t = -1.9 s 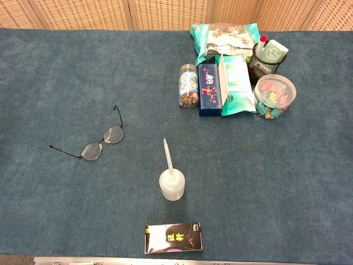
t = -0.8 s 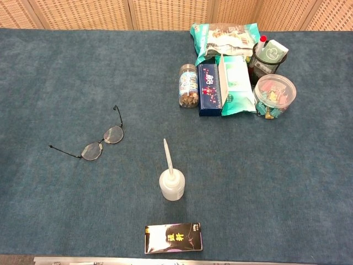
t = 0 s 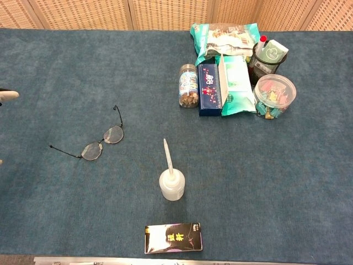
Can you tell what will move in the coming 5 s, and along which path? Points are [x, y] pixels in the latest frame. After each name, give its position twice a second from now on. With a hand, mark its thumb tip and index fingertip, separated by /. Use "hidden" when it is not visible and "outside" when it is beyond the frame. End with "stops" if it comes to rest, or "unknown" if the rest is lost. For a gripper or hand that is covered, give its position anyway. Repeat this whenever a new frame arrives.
white and black robot hand: [1, 162]/[18, 94] [33, 166]/[46, 98] [46, 165]/[57, 99] [60, 161]/[74, 97] [68, 155]/[81, 94] [69, 147]/[79, 89] [62, 138]/[70, 82] [57, 128]/[64, 74] [54, 125]/[61, 71] [47, 131]/[52, 71] [34, 130]/[35, 68]

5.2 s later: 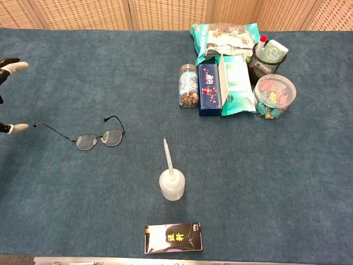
black thin-framed eyeglasses: [94, 136] [94, 136] [96, 137] [97, 138] [98, 139] [99, 141] stops
white and black robot hand: [28, 126]/[28, 65] [41, 121]/[42, 58] [56, 122]/[57, 60] [69, 125]/[70, 63] [81, 129]/[84, 70] [89, 133]/[93, 77] [97, 135]/[103, 81] [99, 136]/[107, 83] [85, 125]/[89, 67] [75, 116]/[75, 44] [90, 114]/[91, 30]

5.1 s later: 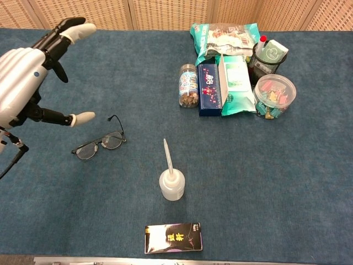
white and black robot hand: [94, 114]/[95, 28] [121, 119]/[127, 39] [132, 121]/[142, 46] [137, 119]/[149, 49] [132, 114]/[140, 46] [124, 113]/[129, 47] [116, 116]/[118, 52] [109, 118]/[109, 57] [109, 118]/[108, 55] [108, 118]/[108, 53] [101, 120]/[99, 59]

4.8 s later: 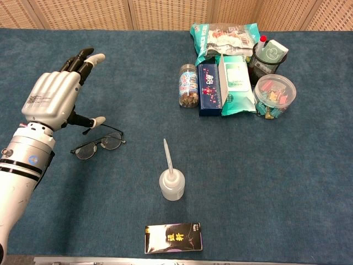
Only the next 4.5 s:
white and black robot hand: [105, 119]/[104, 56] [95, 123]/[92, 64] [90, 132]/[89, 75] [91, 137]/[90, 82] [91, 139]/[90, 84] [91, 140]/[91, 86] [91, 142]/[95, 89] [91, 143]/[96, 90] [72, 129]/[73, 71] [17, 104]/[13, 44]

